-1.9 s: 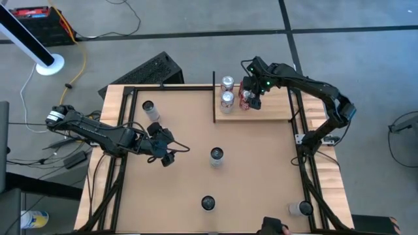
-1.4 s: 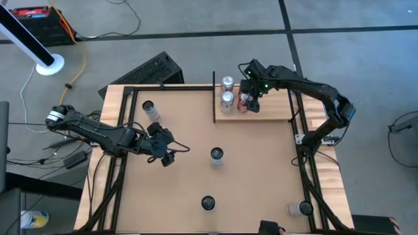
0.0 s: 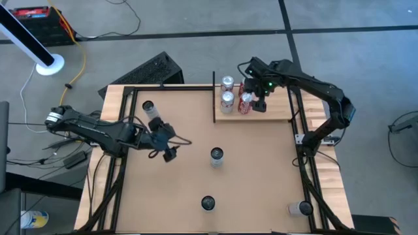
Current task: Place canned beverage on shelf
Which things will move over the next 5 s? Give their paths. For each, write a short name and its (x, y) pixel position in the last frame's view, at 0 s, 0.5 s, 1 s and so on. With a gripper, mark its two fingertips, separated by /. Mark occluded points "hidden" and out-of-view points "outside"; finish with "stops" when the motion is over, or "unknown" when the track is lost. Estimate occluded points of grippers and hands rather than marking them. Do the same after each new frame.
tall white can with black top: (151, 111) hidden (151, 111) (151, 111) (151, 111) (162, 118) (181, 130) (191, 132) (197, 132) (197, 126) (197, 115)
robot's left gripper: (174, 131)/(181, 146) (145, 107)/(159, 117) (138, 99)/(153, 108) (143, 100)/(157, 107) (146, 104)/(159, 111) (155, 112)/(162, 117) (187, 128)/(186, 139) (193, 125)/(192, 137) (193, 123)/(192, 136) (192, 116)/(195, 132) (185, 106)/(195, 117)
robot's right gripper: (252, 106)/(254, 91) (260, 121)/(260, 104) (266, 142)/(264, 125) (265, 145)/(262, 128) (263, 144)/(260, 127) (261, 144)/(257, 126) (235, 142)/(232, 123) (212, 142)/(208, 125) (199, 142)/(195, 127) (203, 132)/(202, 121) (200, 118)/(203, 106)

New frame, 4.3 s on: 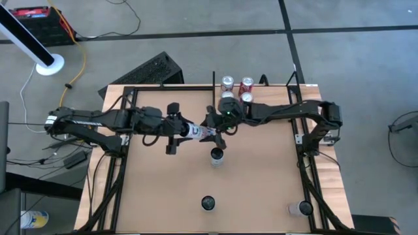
tall white can with black top: (197, 132) (197, 117) (197, 112) (197, 112) (197, 112) (182, 124) (162, 133) (158, 136) stops
robot's left gripper: (193, 123)/(193, 136) (188, 108)/(196, 122) (185, 106)/(195, 117) (188, 107)/(194, 115) (187, 108)/(193, 116) (177, 118)/(182, 125) (157, 128)/(162, 135) (150, 127)/(157, 137) (152, 124)/(160, 136) (163, 99)/(173, 112) (121, 78)/(138, 85)
robot's right gripper: (201, 138)/(199, 127) (200, 122)/(201, 110) (202, 116)/(204, 104) (201, 115)/(204, 104) (204, 120)/(206, 104) (224, 120)/(226, 104) (224, 124)/(225, 108) (224, 124)/(225, 109) (224, 124)/(225, 109) (207, 133)/(206, 117) (167, 141)/(166, 126)

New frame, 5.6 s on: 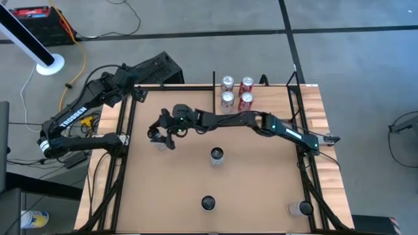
tall white can with black top: (157, 139) (157, 139) (157, 139) (158, 135) (161, 129) (163, 122) (205, 94) (253, 76) (267, 80) (264, 84) (263, 84)
robot's right gripper: (151, 141)/(150, 128) (150, 139)/(149, 124) (152, 140)/(152, 125) (153, 142)/(152, 127) (153, 139)/(152, 128) (159, 123)/(158, 111) (194, 94)/(194, 81) (257, 67)/(260, 54) (266, 76)/(271, 68) (261, 78)/(267, 71) (259, 77)/(264, 70)

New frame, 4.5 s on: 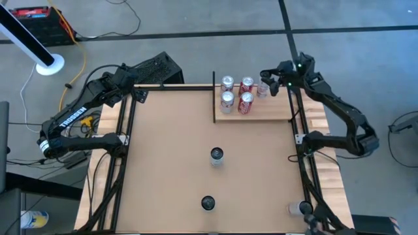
robot's left gripper: (124, 80)/(140, 88) (124, 80)/(140, 88) (124, 80)/(140, 88) (124, 80)/(140, 88) (124, 80)/(140, 88) (134, 82)/(148, 89) (170, 102)/(172, 114) (188, 137)/(184, 155) (194, 150)/(190, 168) (201, 146)/(199, 163) (201, 147)/(200, 164)
robot's right gripper: (261, 78)/(267, 71) (259, 77)/(264, 70) (259, 78)/(266, 69) (261, 74)/(268, 65) (252, 91)/(254, 77) (243, 136)/(238, 122) (251, 174)/(250, 158) (244, 193)/(247, 176) (244, 192)/(245, 174) (245, 175)/(248, 159) (262, 179)/(266, 166)

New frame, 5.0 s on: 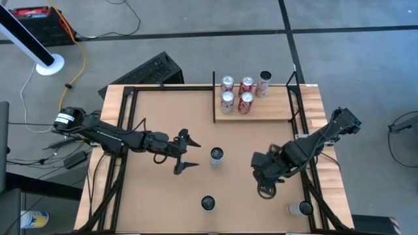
tall white can with black top: (300, 208) (300, 208) (300, 208) (300, 208) (300, 208) (300, 208) (291, 199) hidden (261, 121) (267, 105) (267, 99)
robot's left gripper: (201, 147)/(200, 164) (202, 148)/(199, 165) (202, 148)/(199, 165) (201, 149)/(199, 166) (201, 149)/(199, 166) (201, 149)/(198, 166) (201, 149)/(198, 166) (201, 150)/(198, 166) (201, 146)/(199, 163) (203, 137)/(202, 154) (204, 132)/(203, 148)
robot's right gripper: (262, 179)/(266, 166) (299, 210)/(309, 198) (303, 209)/(315, 199) (301, 210)/(313, 201) (301, 213)/(312, 203) (301, 213)/(311, 204) (288, 192)/(297, 183) (266, 156)/(272, 146) (268, 121)/(273, 111) (274, 104)/(279, 95) (272, 99)/(278, 90)

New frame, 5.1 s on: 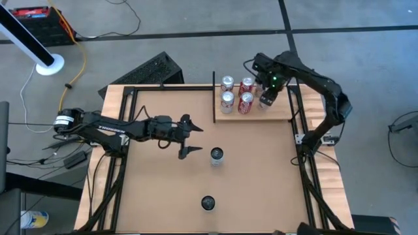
robot's right gripper: (271, 99)/(276, 90) (268, 97)/(273, 88) (267, 98)/(273, 89) (268, 100)/(274, 91) (267, 102)/(275, 89) (269, 100)/(277, 87) (254, 113)/(259, 99) (221, 158)/(221, 140) (213, 163)/(214, 146) stops

